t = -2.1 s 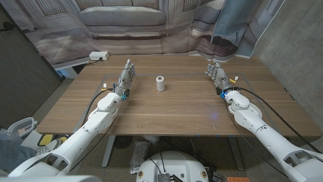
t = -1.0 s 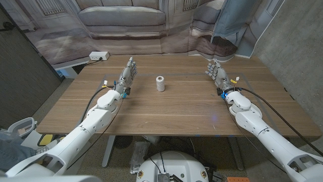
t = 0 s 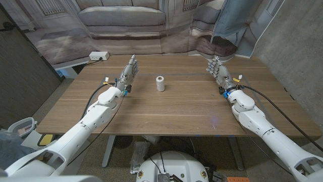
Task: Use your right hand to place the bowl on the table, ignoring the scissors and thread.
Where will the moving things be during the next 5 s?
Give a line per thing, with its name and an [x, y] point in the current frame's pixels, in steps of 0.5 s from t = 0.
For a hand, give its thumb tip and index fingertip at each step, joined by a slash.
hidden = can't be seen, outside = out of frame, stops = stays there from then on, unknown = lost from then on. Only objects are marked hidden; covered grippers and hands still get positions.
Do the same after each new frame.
left robot hand: [134, 55]/[136, 60] [135, 54]/[137, 59] [136, 54]/[138, 59] [138, 53]/[140, 59] [139, 53]/[141, 58] [140, 53]/[142, 58] [140, 53]/[142, 58] stops
right robot hand: [217, 56]/[210, 61] [217, 56]/[211, 61] [218, 56]/[211, 61] [219, 56]/[212, 61] [222, 57]/[214, 61] [224, 58]/[216, 62] [227, 59]/[218, 62] [229, 59]/[220, 62] [231, 60]/[222, 62] [234, 61]/[225, 64] [238, 63]/[229, 65]

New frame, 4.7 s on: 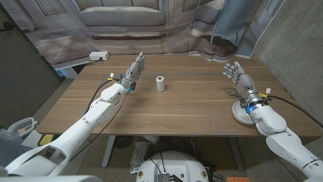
right robot hand: [236, 62]/[227, 64] [239, 63]/[230, 65] [242, 65]/[233, 67] [245, 66]/[235, 68] [247, 68]/[238, 70] [249, 70]/[239, 71] [251, 72]/[241, 73] [253, 74]/[243, 74] [256, 76]/[246, 76] [259, 77]/[248, 77] [261, 80]/[250, 79]

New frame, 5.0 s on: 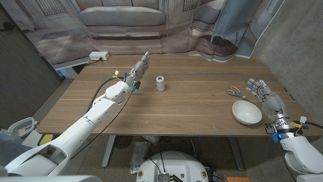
right robot hand: [261, 80]/[250, 79] [263, 83]/[253, 82] [265, 87]/[254, 84] [266, 89]/[255, 87] [266, 92]/[255, 89] [264, 95]/[254, 91] [260, 96]/[252, 93] [256, 97]/[250, 95] [253, 99]/[249, 95] [249, 100]/[247, 95] [246, 102]/[246, 96]

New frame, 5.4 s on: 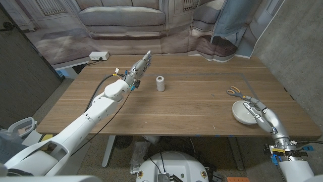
left robot hand: [150, 51]/[151, 55] [149, 50]/[151, 55] [149, 50]/[150, 55] [148, 51]/[149, 55] [148, 51]/[149, 55] [147, 51]/[148, 55] [146, 51]/[148, 56] [145, 52]/[147, 56] [145, 51]/[146, 55] stops
right robot hand: [244, 103]/[245, 97] [243, 105]/[245, 98] [241, 107]/[245, 98] [239, 108]/[245, 98] [236, 110]/[243, 99] [233, 112]/[241, 100] [232, 115]/[240, 100] [231, 118]/[239, 101] [230, 120]/[237, 102] stops

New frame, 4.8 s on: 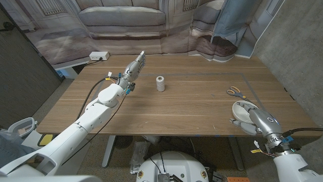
right robot hand: [230, 120]/[237, 103] [231, 121]/[238, 105] [232, 121]/[240, 106] [233, 121]/[241, 107] [234, 121]/[240, 108] [234, 121]/[240, 109] [234, 122]/[241, 110] [236, 123]/[242, 111] [237, 122]/[242, 112] [238, 121]/[241, 112] [239, 120]/[240, 112]

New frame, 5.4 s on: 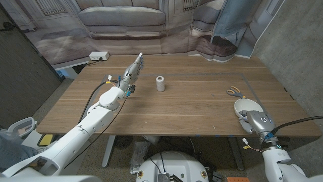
white bowl: [248, 110] [249, 110] [249, 111] [250, 111] [250, 110] [252, 108] [253, 106] [253, 102] [253, 99] [252, 97] [251, 97]
right robot hand: [239, 119]/[240, 112] [240, 118]/[240, 112] [240, 118]/[240, 112] [241, 117]/[241, 111] [241, 116]/[242, 109] [242, 115]/[243, 108] [243, 112]/[243, 105] [243, 109]/[243, 102] [243, 105]/[243, 98] [243, 103]/[243, 96] [242, 102]/[242, 95]

